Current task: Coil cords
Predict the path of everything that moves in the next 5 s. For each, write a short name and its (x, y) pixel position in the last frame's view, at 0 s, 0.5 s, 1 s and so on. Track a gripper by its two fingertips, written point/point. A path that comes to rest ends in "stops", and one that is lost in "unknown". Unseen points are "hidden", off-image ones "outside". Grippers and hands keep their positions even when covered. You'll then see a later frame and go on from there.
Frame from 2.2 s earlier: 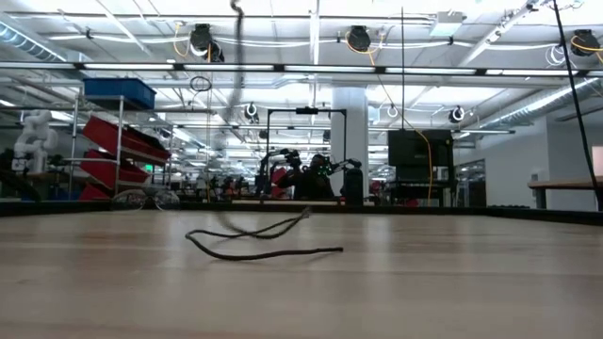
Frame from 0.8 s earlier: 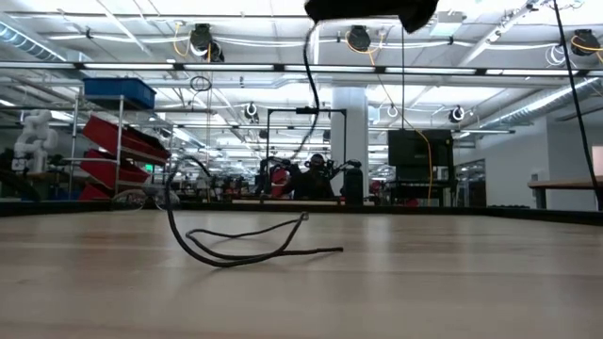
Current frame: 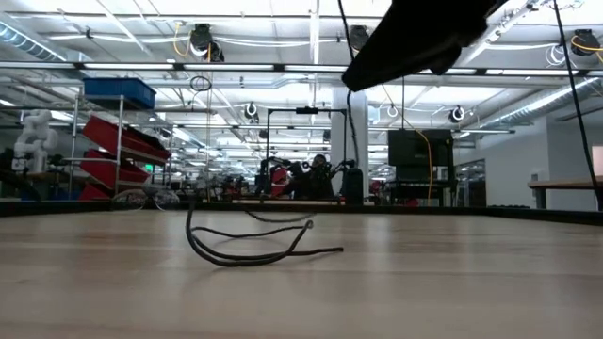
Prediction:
black cord: (275, 200) (226, 205) (227, 201) (231, 197) (231, 195) (231, 195) (233, 195) (237, 192) (241, 187) (239, 182) (239, 179)
right gripper: (345, 80)/(351, 88) outside outside (312, 8)/(318, 9) (311, 5)/(317, 7) (308, 3)/(314, 5) (305, 5)/(311, 7) outside outside outside outside

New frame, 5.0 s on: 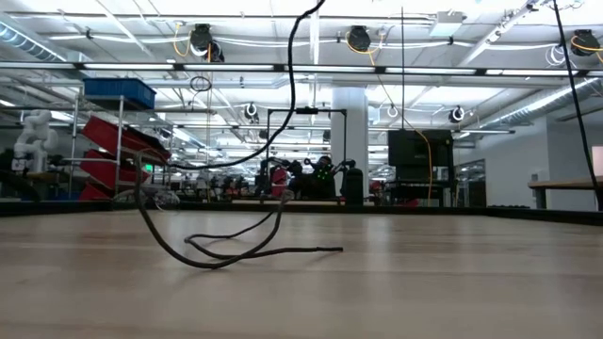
black cord: (239, 179) (232, 186) (225, 194) (223, 197) (224, 196) (225, 196) (226, 193) (228, 189) (238, 183) (249, 187) (256, 194)

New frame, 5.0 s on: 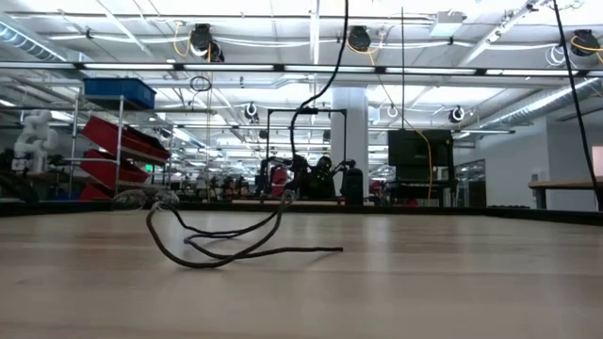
black cord: (256, 195) (225, 193) (199, 191) (245, 194) (297, 193) stops
left gripper: outside outside outside outside outside outside outside (219, 9)/(225, 9) (225, 14)/(232, 14) (230, 16)/(237, 16) (236, 14)/(244, 14)

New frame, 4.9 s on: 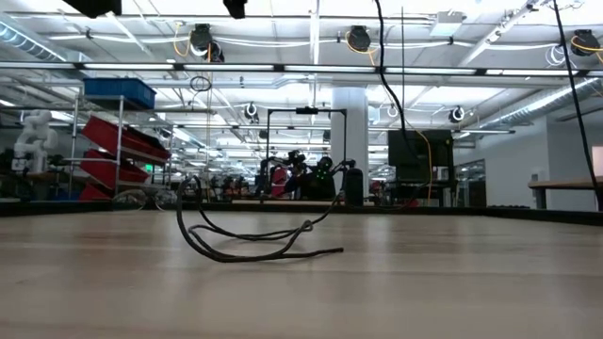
black cord: (298, 194) (298, 194) (299, 194) (301, 193) (301, 193) (293, 192) (290, 186) (289, 186) (290, 185) (287, 181) (286, 180)
left gripper: (235, 17)/(242, 17) (240, 8)/(248, 8) (249, 12)/(256, 12) (253, 13)/(261, 13) (252, 11)/(259, 11) outside outside outside outside outside outside
right gripper: outside outside outside outside outside outside outside (279, 1)/(283, 4) (267, 2)/(270, 6) outside outside

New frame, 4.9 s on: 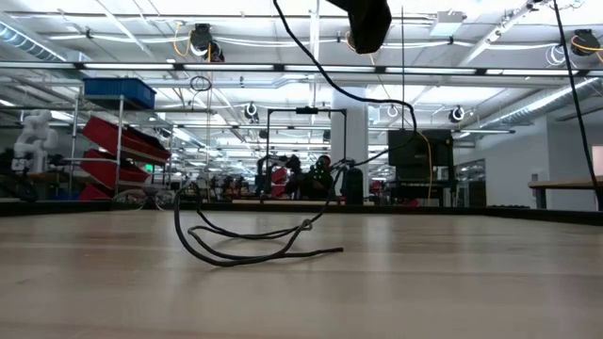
black cord: (286, 180) (286, 180) (285, 181) (283, 177) (276, 172) (267, 167) (251, 171) (243, 173) (240, 173) (233, 178) (221, 189)

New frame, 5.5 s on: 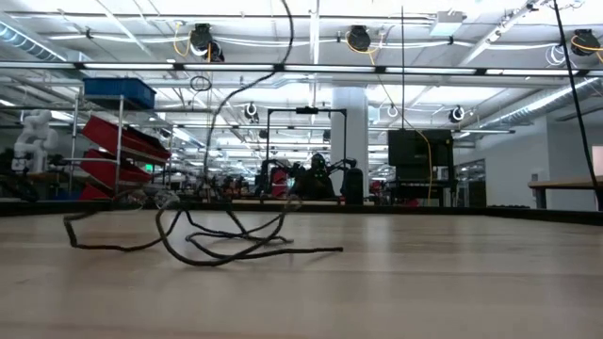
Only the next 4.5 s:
black cord: (209, 200) (216, 198) (224, 196) (227, 193) (227, 193) (225, 188) (232, 182) (200, 169) (205, 178) (211, 187)

